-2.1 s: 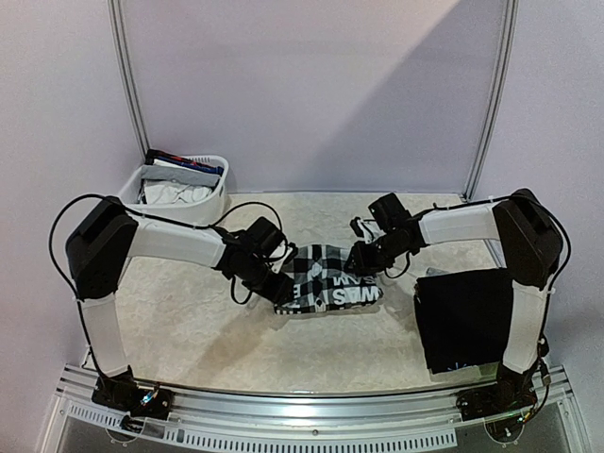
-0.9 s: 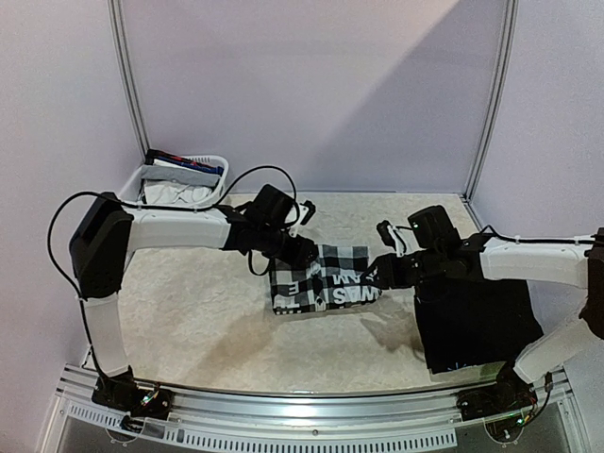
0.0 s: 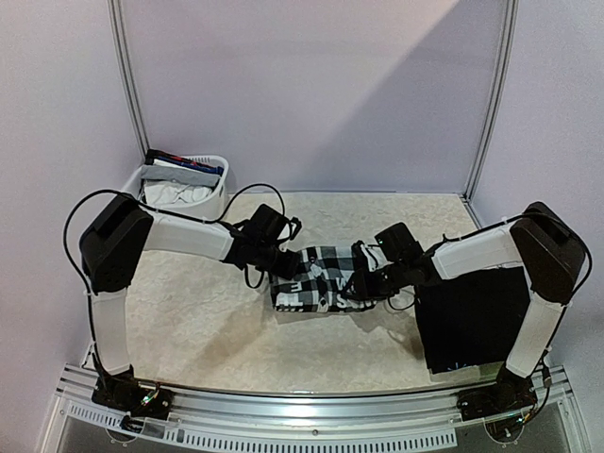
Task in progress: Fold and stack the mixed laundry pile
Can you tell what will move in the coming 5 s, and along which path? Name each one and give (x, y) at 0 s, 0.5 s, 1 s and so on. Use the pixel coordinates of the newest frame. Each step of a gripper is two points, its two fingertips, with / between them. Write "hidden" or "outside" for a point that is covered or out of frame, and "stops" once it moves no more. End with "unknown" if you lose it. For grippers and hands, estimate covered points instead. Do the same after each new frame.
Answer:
black and white plaid shirt: (323, 280) (321, 279) (321, 279) (321, 279) (317, 281) (317, 281) (317, 281) (317, 281) (317, 281) (312, 281) (303, 280)
robot's left gripper: (283, 262)/(298, 268) (278, 256)/(295, 263) (292, 265)/(307, 274) (277, 297)/(290, 304) (267, 303)/(280, 310) (271, 279)/(294, 302) (326, 276)/(333, 309) (344, 289)/(340, 320) (347, 291)/(345, 312) (342, 302)/(342, 305) (328, 289)/(328, 291)
robot's right gripper: (342, 295)/(353, 295) (336, 289)/(347, 289) (331, 247)/(341, 249) (334, 260)/(344, 262) (338, 262)/(347, 264) (358, 242)/(369, 243) (387, 235)/(418, 240) (400, 235)/(432, 240) (401, 236)/(433, 241) (405, 240)/(437, 247) (385, 233)/(409, 245)

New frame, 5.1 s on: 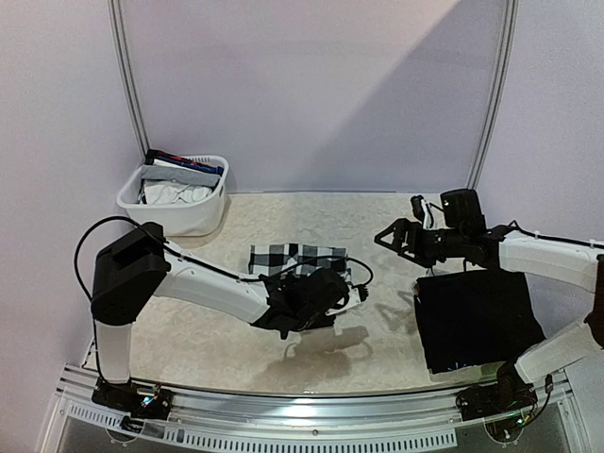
black and white plaid shirt: (301, 279) (301, 281) (301, 281) (301, 281) (302, 281) (306, 283) (322, 294) (345, 306) (375, 307) (404, 299) (423, 276)
robot's left gripper: (325, 294)/(326, 297) (323, 294)/(324, 297) (322, 295)/(323, 297) (322, 293)/(323, 296) (322, 290)/(324, 295) (312, 283)/(325, 312) (277, 284)/(300, 318) (264, 285)/(293, 317) (273, 284)/(303, 314) (270, 291)/(299, 320) (261, 292)/(291, 320)
robot's right gripper: (376, 239)/(399, 252) (353, 246)/(370, 264) (341, 256)/(357, 276) (329, 262)/(345, 282) (329, 268)/(338, 281) (336, 278)/(337, 279) (352, 288)/(354, 288) (375, 292)/(376, 292) (404, 287)/(406, 287) (428, 277)/(430, 277) (445, 239)/(447, 239)

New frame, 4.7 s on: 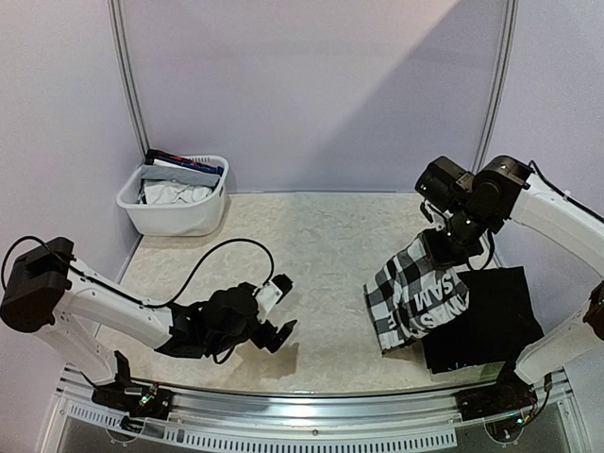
black and white plaid shirt: (415, 293) (430, 262) (440, 286) (448, 301) (452, 309) (456, 308) (464, 300) (471, 295) (473, 306) stops
robot's right gripper: (434, 264)/(436, 264) (449, 238)/(450, 238) (458, 268)/(460, 268) (476, 283)/(477, 283) (483, 291)/(485, 291) (492, 276)/(494, 276) (496, 270)/(499, 270) (505, 268)/(508, 269) (499, 266)/(521, 269) (499, 251)/(529, 259) (500, 229)/(539, 242)

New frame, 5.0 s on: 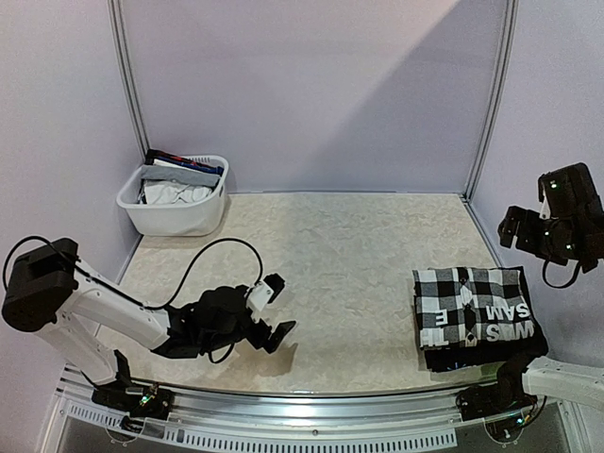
robot's left gripper: (266, 295)/(294, 323) (249, 268)/(283, 291) (221, 224)/(262, 240) (170, 179)/(212, 179) (156, 174)/(183, 166) (161, 186)/(179, 181) (169, 197)/(180, 194) (179, 191)/(179, 191) (161, 172)/(175, 168) (169, 197)/(184, 193) (172, 191)/(172, 191)
robot's right gripper: (499, 228)/(538, 241) (476, 201)/(506, 211) (445, 207)/(472, 214) (416, 218)/(439, 224) (414, 220)/(438, 227) (405, 230)/(431, 236) (401, 236)/(428, 241) stops

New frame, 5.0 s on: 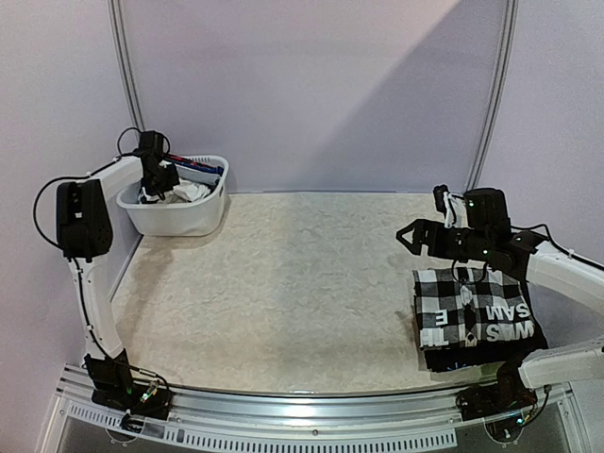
white shirt with dark green sleeves: (175, 190) (168, 180) (172, 175) (187, 181) (197, 203) (198, 203) (198, 203) (198, 203) (193, 197) (192, 200) (211, 204)
robot's left gripper: (169, 185)/(169, 185) (154, 149)/(154, 149) (163, 148)/(163, 148) (209, 129)/(213, 128) (195, 176)/(218, 176) (162, 214)/(174, 210) (149, 184)/(161, 177) (150, 188)/(162, 180) (166, 164)/(166, 164) (173, 150)/(173, 150) (248, 173)/(249, 173)
robot's right gripper: (398, 235)/(425, 240) (397, 236)/(424, 241) (396, 237)/(423, 243) (395, 238)/(422, 243) (394, 237)/(420, 243) (381, 244)/(408, 249) stops

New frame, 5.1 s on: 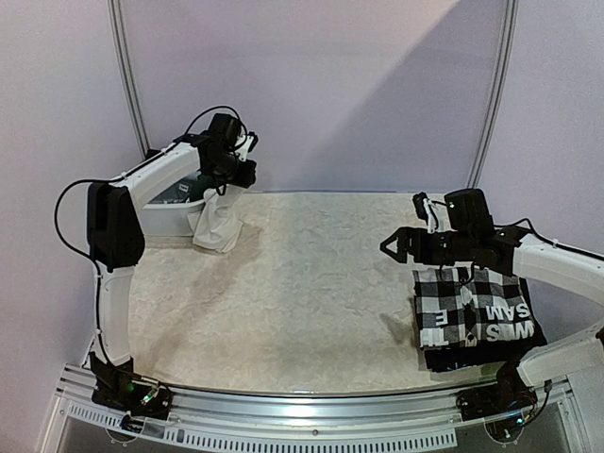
white shirt with dark green sleeves: (218, 205) (218, 203) (218, 203) (218, 203) (214, 199) (237, 181) (273, 173) (282, 211) (281, 226) (275, 227) (274, 235)
robot's left gripper: (245, 179)/(254, 181) (204, 173)/(230, 174) (177, 195)/(194, 190) (196, 193)/(198, 192) (198, 170)/(198, 170) (232, 98)/(232, 98) (255, 25)/(255, 25) (258, 63)/(258, 63) (254, 107)/(254, 107) (236, 119)/(236, 119) (232, 132)/(232, 132)
robot's right gripper: (381, 247)/(408, 250) (380, 249)/(407, 252) (377, 250)/(405, 254) (376, 252)/(404, 255) (373, 249)/(401, 252) (368, 249)/(395, 252) (376, 221)/(396, 222) (317, 244)/(335, 232) (251, 282)/(277, 271) (279, 312)/(309, 299) (280, 324)/(302, 313)

